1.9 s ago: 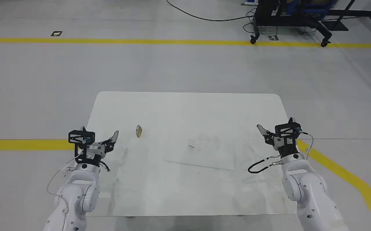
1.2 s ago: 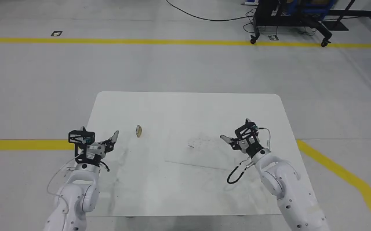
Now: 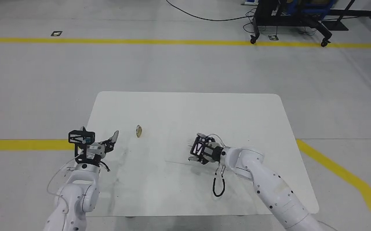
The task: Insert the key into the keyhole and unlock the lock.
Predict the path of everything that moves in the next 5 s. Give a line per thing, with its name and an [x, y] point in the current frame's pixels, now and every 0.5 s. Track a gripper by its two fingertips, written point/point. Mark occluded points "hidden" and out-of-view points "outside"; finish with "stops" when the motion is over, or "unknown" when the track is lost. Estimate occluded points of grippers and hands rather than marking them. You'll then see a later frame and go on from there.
small silver key: [191, 147] hidden [191, 144] [191, 144] [191, 144] [191, 144] [191, 144] [191, 144] [189, 145] [181, 147] [182, 141]
robot's left gripper: [88, 126]/[124, 131] [88, 126]/[124, 131] [88, 126]/[124, 131] [88, 126]/[124, 131] [130, 116]/[161, 138] [159, 122]/[178, 147] [161, 123]/[178, 148] [146, 112]/[171, 136] [139, 111]/[167, 135] [139, 111]/[167, 135] [142, 114]/[171, 134]
robot's right gripper: [190, 162]/[203, 135] [190, 151]/[193, 144] [191, 146]/[191, 146] [192, 147]/[192, 147] [192, 147]/[192, 147] [192, 147]/[192, 147] [192, 147]/[192, 147] [192, 147]/[192, 147] [189, 149]/[189, 148] [183, 149]/[183, 149] [188, 136]/[188, 136]

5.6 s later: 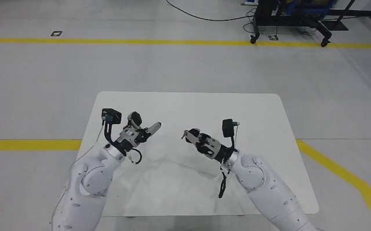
small silver key: [184, 135] [179, 135] [175, 135] [175, 136] [173, 137] [171, 136] [168, 131] [174, 146] [177, 155] [177, 157] [184, 149]
robot's left gripper: [142, 115]/[166, 126] [161, 129]/[167, 133] [173, 137]/[177, 141] [176, 141]/[179, 145] [177, 142]/[178, 143] [175, 138]/[175, 138] [169, 130]/[169, 130] [177, 150]/[177, 150] [178, 156]/[178, 156] [179, 157]/[179, 158] [174, 150]/[180, 158]
robot's right gripper: [188, 134]/[189, 134] [184, 132]/[184, 132] [179, 135]/[179, 135] [179, 135]/[179, 135] [177, 137]/[177, 137] [176, 139]/[176, 139] [178, 148]/[181, 135] [184, 156]/[187, 143] [180, 159]/[181, 155] [179, 158]/[179, 158] [185, 150]/[185, 150]

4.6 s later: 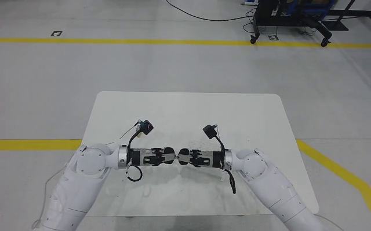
small silver key: [177, 157] [185, 147] [190, 141] [190, 141] [190, 141] [190, 141] [190, 141] [190, 141] [187, 140] [178, 139] [170, 137]
brass padlock: [139, 131] [139, 131] [139, 131] [139, 131] [139, 131] [139, 131] [139, 131] [146, 128] [154, 126] [155, 129] [156, 132]
robot's left gripper: [179, 157]/[179, 157] [172, 149]/[179, 159] [139, 126]/[165, 139] [130, 131]/[157, 142] [129, 127]/[154, 137] [137, 127]/[149, 132] [142, 128]/[143, 128] [147, 124]/[147, 125] [157, 126]/[157, 126] [157, 127]/[157, 127] [159, 133]/[159, 133]
robot's right gripper: [179, 158]/[179, 158] [190, 146]/[190, 145] [194, 142]/[194, 142] [194, 142]/[194, 142] [194, 142]/[194, 142] [194, 142]/[194, 142] [194, 142]/[194, 142] [194, 142]/[194, 142] [194, 142]/[194, 142] [193, 143]/[193, 143] [165, 144]/[165, 143]

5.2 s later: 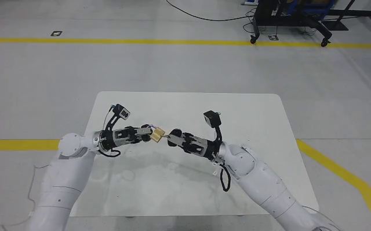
small silver key: [166, 136] [166, 134] [166, 132] [167, 131] [168, 130] [168, 129] [173, 126] [166, 134] [172, 129] [173, 128] [162, 137]
brass padlock: [156, 133] [159, 137] [162, 140] [163, 141] [163, 141] [165, 142] [169, 149] [161, 149] [162, 149] [163, 150] [158, 147]
robot's left gripper: [157, 132]/[157, 131] [161, 138]/[160, 138] [163, 142]/[163, 141] [166, 145]/[166, 145] [163, 141]/[162, 140] [167, 147]/[167, 147] [171, 154]/[171, 153] [166, 148]/[166, 148] [164, 143]/[164, 143] [168, 152]/[168, 152] [166, 143]/[166, 143]
robot's right gripper: [171, 137]/[171, 137] [168, 139]/[168, 139] [171, 134]/[171, 134] [174, 128]/[174, 128] [177, 132]/[177, 132] [174, 130]/[173, 130] [179, 128]/[179, 128] [172, 135]/[172, 135] [171, 135]/[171, 135] [180, 128]/[180, 128] [167, 141]/[167, 141]

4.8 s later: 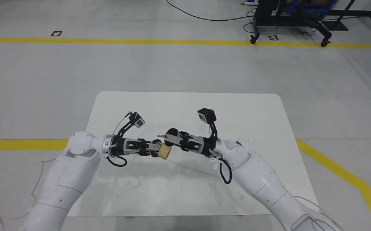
small silver key: [162, 136] [163, 138] [163, 132] [166, 129] [170, 128] [169, 128] [165, 128] [167, 125] stops
brass padlock: [162, 151] [152, 143] [151, 135] [155, 129] [158, 122] [159, 118] [160, 117] stops
robot's left gripper: [167, 149]/[167, 149] [164, 138]/[164, 138] [162, 130]/[162, 130] [162, 128]/[162, 128] [166, 116]/[166, 116] [166, 117]/[166, 117] [166, 113]/[166, 113] stops
robot's right gripper: [168, 137]/[168, 137] [170, 139]/[169, 139] [170, 133]/[170, 133] [169, 133]/[169, 133] [177, 130]/[177, 130] [173, 129]/[173, 130] [170, 129]/[170, 130] [172, 126]/[172, 127] stops

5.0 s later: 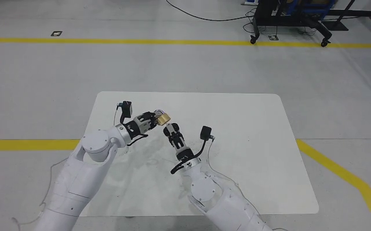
robot's right gripper: [171, 124]/[171, 124] [171, 122]/[171, 123] [172, 120]/[173, 125] [174, 123]/[174, 124] [173, 123]/[173, 123] [174, 120]/[169, 134] [178, 119]/[165, 132] [171, 123]/[170, 124] [170, 125]/[169, 125] [179, 123]/[178, 124] [196, 114]/[169, 143]

